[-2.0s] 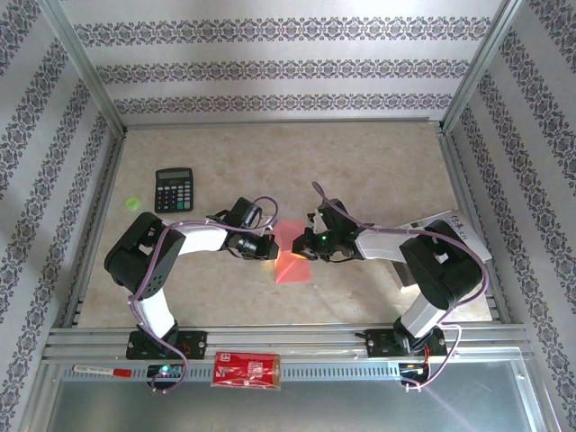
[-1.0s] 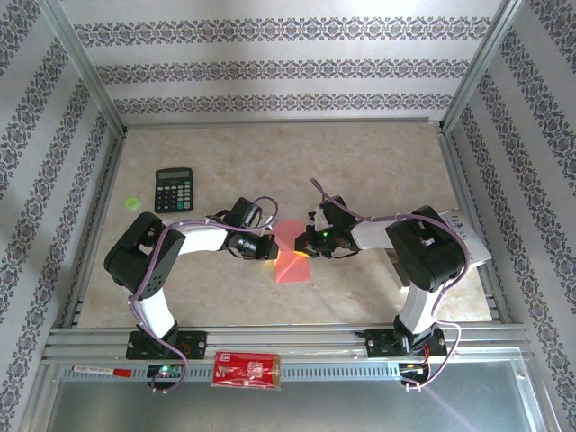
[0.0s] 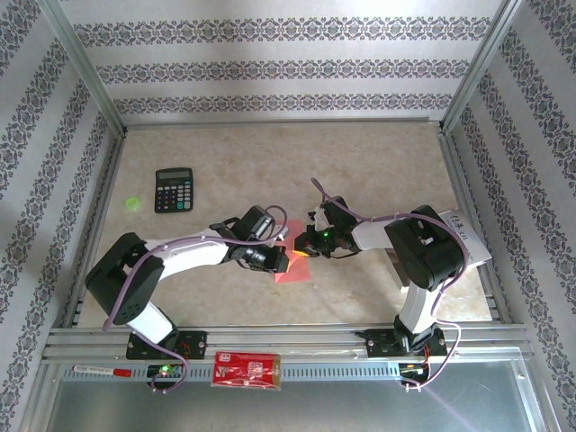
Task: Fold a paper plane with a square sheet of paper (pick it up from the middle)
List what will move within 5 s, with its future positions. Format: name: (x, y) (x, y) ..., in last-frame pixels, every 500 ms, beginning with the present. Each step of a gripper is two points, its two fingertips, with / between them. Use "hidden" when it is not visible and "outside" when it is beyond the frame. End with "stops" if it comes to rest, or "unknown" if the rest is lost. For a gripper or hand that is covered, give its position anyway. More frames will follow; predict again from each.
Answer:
robot's left gripper: (287, 269)/(287, 269) (285, 276)/(285, 276) (285, 278)/(285, 278) (281, 281)/(281, 281) (272, 288)/(272, 288) (283, 278)/(283, 278) stops
robot's right gripper: (294, 250)/(294, 250) (294, 250)/(294, 250) (294, 250)/(294, 250) (293, 252)/(293, 252) (293, 252)/(293, 252) (293, 252)/(293, 252) (294, 252)/(294, 252) (286, 264)/(286, 264) (283, 269)/(283, 269) (292, 261)/(292, 261) (299, 252)/(299, 252)

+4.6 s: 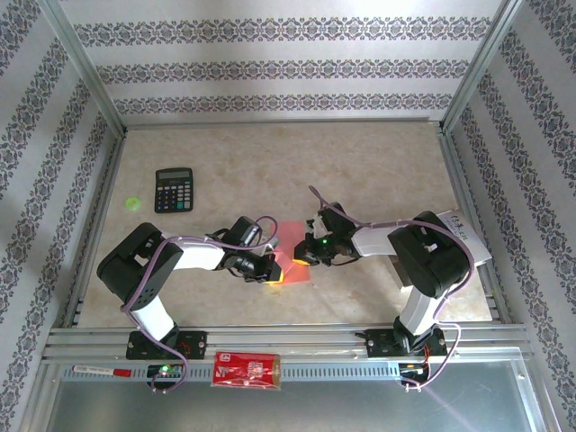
pink folded paper: (290, 253) (290, 252) (290, 252) (290, 252) (290, 252) (291, 252) (291, 252) (290, 252) (290, 251) (306, 239) (311, 238)
robot's left gripper: (281, 281)/(281, 281) (281, 281)/(281, 281) (280, 278)/(283, 277) (287, 253)/(287, 253) (280, 259)/(280, 259) (280, 260)/(280, 260) (281, 260)/(281, 260) (281, 260)/(281, 260) (281, 260)/(281, 260) (267, 234)/(273, 229) (243, 227)/(249, 222)
robot's right gripper: (294, 258)/(294, 258) (300, 251)/(300, 251) (318, 235)/(318, 235) (308, 263)/(313, 265) (302, 275)/(310, 277) (302, 276)/(309, 279) (295, 271)/(301, 273) (302, 272)/(305, 274) (303, 270)/(303, 270) (322, 233)/(322, 233) (298, 262)/(298, 262)

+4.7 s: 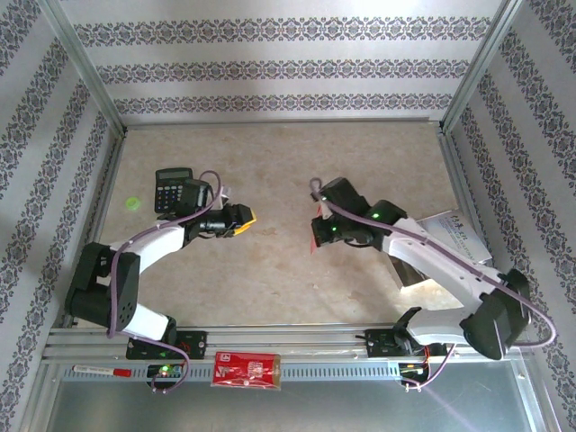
pink folded paper: (317, 231) (307, 242) (296, 253) (286, 264) (288, 264) (288, 263) (286, 261) (287, 262) (288, 260) (287, 257) (285, 256)
robot's left gripper: (250, 224)/(256, 219) (243, 228)/(249, 223) (264, 236)/(266, 235) (282, 242)/(282, 242) (281, 247)/(281, 247) (281, 247)/(281, 247) (282, 247)/(282, 247) (281, 247)/(281, 247) (280, 246)/(281, 245) (280, 242)/(282, 241) (278, 246)/(279, 246)
robot's right gripper: (317, 230)/(317, 230) (285, 274)/(285, 274) (279, 282)/(279, 282) (278, 282)/(278, 281) (278, 284)/(281, 283) (280, 281)/(281, 281) (284, 270)/(284, 270) (282, 275)/(282, 275) (286, 275)/(286, 275) (286, 270)/(286, 270) (287, 262)/(288, 262)

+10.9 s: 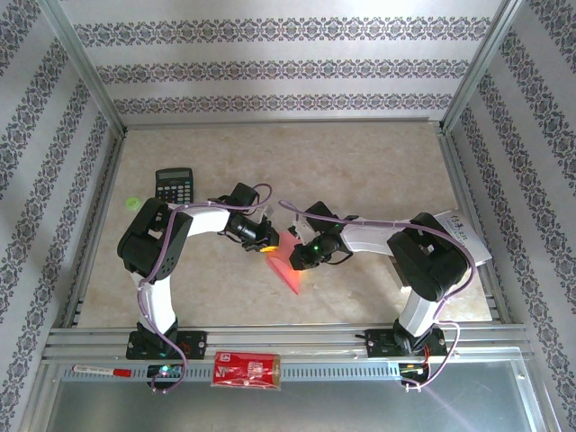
robot's left gripper: (277, 249)/(279, 248) (277, 249)/(279, 248) (276, 239)/(283, 237) (271, 259)/(271, 259) (295, 281)/(295, 281) (300, 285)/(300, 285) (299, 287)/(299, 287) (300, 289)/(300, 289) (301, 288)/(301, 288) (302, 292)/(302, 292) (299, 295)/(299, 295)

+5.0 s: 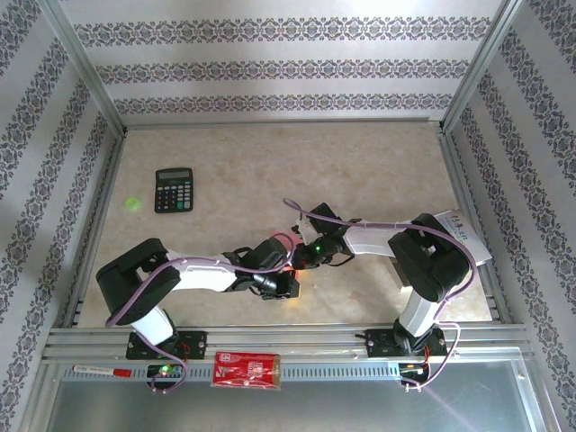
robot's left gripper: (299, 295)/(299, 295) (298, 295)/(298, 295) (298, 295)/(298, 295) (295, 292)/(295, 292) (290, 277)/(290, 277) (286, 278)/(286, 278) (285, 272)/(285, 272) (283, 271)/(283, 271) (280, 264)/(280, 264) stops
robot's right gripper: (293, 268)/(293, 268) (293, 268)/(293, 268) (293, 268)/(293, 268) (293, 268)/(293, 268) (293, 268)/(293, 268) (293, 268)/(293, 268) (293, 268)/(293, 268) (292, 268)/(292, 268) (292, 268)/(292, 268) (292, 267)/(292, 267) (302, 265)/(307, 264)

